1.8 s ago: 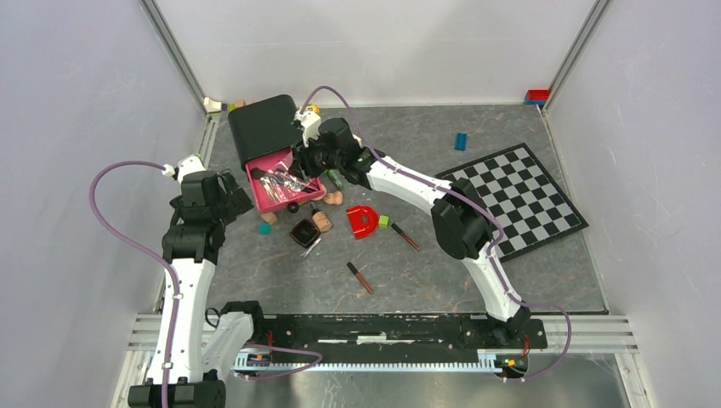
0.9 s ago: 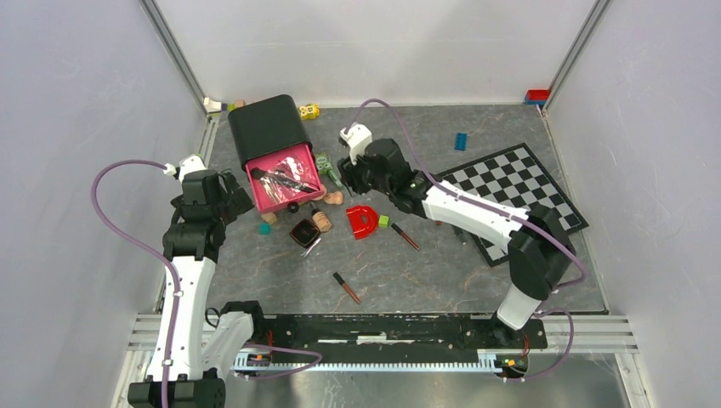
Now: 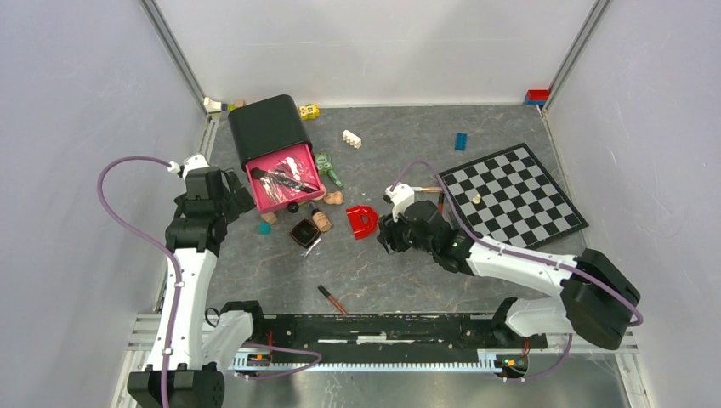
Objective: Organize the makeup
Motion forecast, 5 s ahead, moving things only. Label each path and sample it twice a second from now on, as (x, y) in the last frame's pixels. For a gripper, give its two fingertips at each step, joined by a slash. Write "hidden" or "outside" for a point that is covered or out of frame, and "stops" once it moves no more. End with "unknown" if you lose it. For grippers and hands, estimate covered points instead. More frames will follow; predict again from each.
robot's left gripper: (213, 216)/(245, 198) (217, 203)/(248, 185) (220, 187)/(251, 170) (223, 171)/(253, 154) (218, 154)/(247, 136) (218, 184)/(247, 166) (218, 207)/(247, 188) stops
robot's right gripper: (378, 238)/(390, 229) (386, 227)/(401, 217) (396, 233)/(413, 222) (399, 236)/(415, 224) (399, 236)/(416, 223) (356, 203)/(372, 192) (337, 194)/(352, 188) (330, 195)/(342, 194) (336, 193)/(337, 193) (346, 186)/(346, 186) (346, 179)/(357, 176)

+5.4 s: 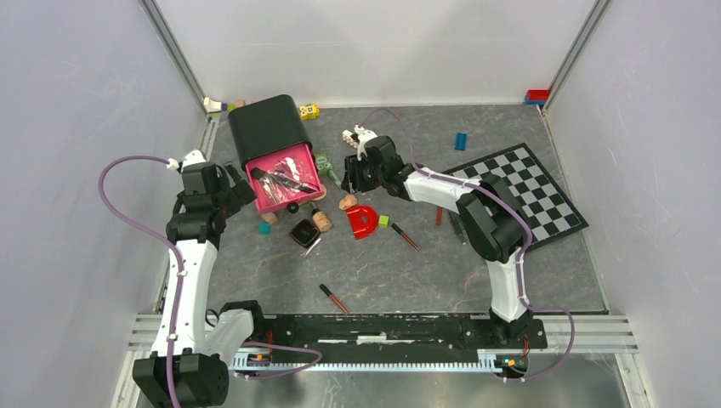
peach gourd-shaped makeup sponge: (348, 202) (348, 204) (349, 200) (346, 180) (305, 151) (302, 162) stops
robot's right gripper: (343, 186)/(354, 183) (346, 194)/(355, 191) (349, 192)/(350, 192) (348, 170)/(348, 170) (303, 138)/(303, 137) (296, 155)/(296, 155) (291, 156)/(291, 155) (297, 163)/(296, 158) (295, 166)/(294, 150) (301, 159)/(304, 141) (328, 136)/(338, 128)

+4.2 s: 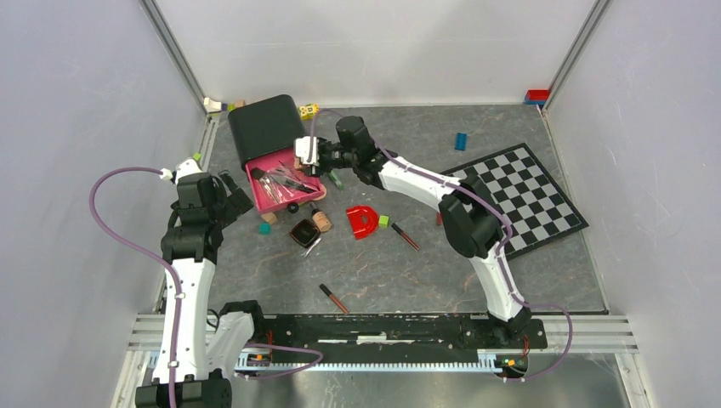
round peach powder puff: (319, 192) (319, 192) (319, 192) (319, 192) (319, 192) (319, 192) (319, 192) (322, 192) (328, 191) (355, 165) (324, 148)
robot's right gripper: (297, 169)/(296, 152) (313, 140)/(320, 126) (334, 146)/(343, 141) (327, 172)/(333, 171) (323, 189)/(330, 191) (325, 188)/(332, 191) (321, 186)/(327, 189) (324, 189)/(324, 189) (336, 187)/(336, 187) (363, 161)/(363, 161) (338, 143)/(338, 143)

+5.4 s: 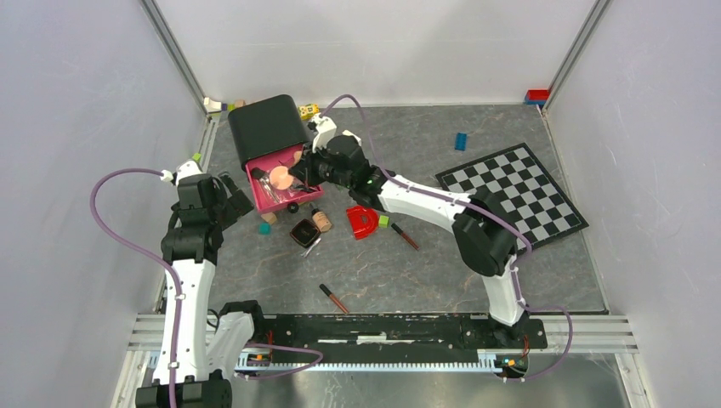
round peach powder puff: (282, 177) (277, 181) (277, 194) (277, 194) (277, 194) (277, 193) (277, 191) (277, 189) (274, 180) (270, 169) hidden
pink drawer with makeup brushes: (284, 178) (284, 178) (284, 178) (284, 178) (284, 178) (283, 177) (283, 175) (282, 173) (280, 167) (278, 159) (274, 151)
robot's right gripper: (291, 169)/(291, 169) (284, 175)/(284, 175) (289, 174)/(295, 171) (312, 190)/(319, 187) (300, 216)/(312, 212) (290, 209)/(303, 206) (289, 207)/(296, 205) (290, 204)/(297, 202) (290, 192)/(297, 190) (283, 179)/(291, 177) (275, 163)/(284, 159)

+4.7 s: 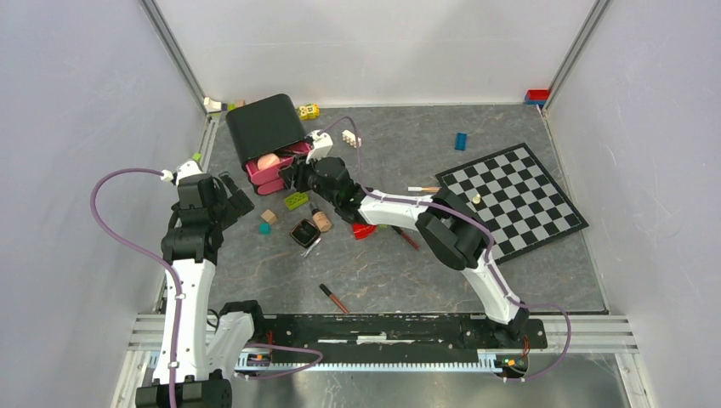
pink drawer with makeup brushes: (275, 153) (273, 148) (272, 143) stops
robot's right gripper: (281, 171)/(289, 169) (271, 155)/(281, 151) (269, 152)/(278, 148) (287, 153)/(293, 150) (289, 147)/(290, 147) (289, 152)/(291, 152) (287, 151)/(288, 151) (293, 160)/(299, 159) (285, 162)/(295, 162) (283, 163)/(293, 164) (280, 163)/(290, 165)

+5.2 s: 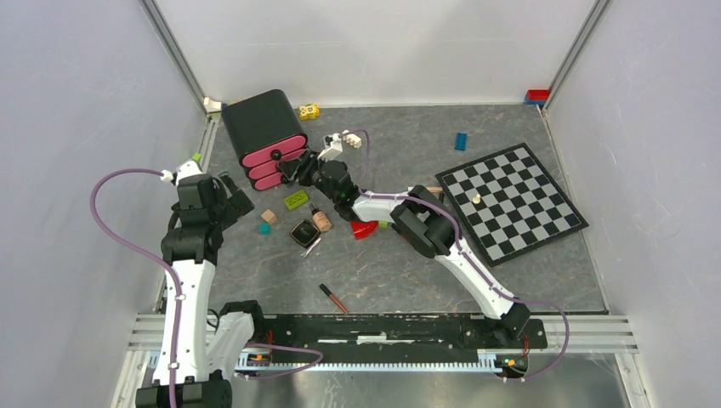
empty pink drawer with black knob: (273, 151) (274, 154) (279, 164) (283, 173) (285, 177) stops
robot's right gripper: (279, 165)/(289, 166) (281, 165)/(285, 166) (289, 175)/(293, 176) (294, 191)/(298, 191) (297, 195)/(301, 195) (296, 198)/(301, 198) (297, 198)/(306, 197) (323, 199)/(334, 195) (356, 193)/(369, 189) (336, 181)/(351, 174) (330, 181)/(344, 175)

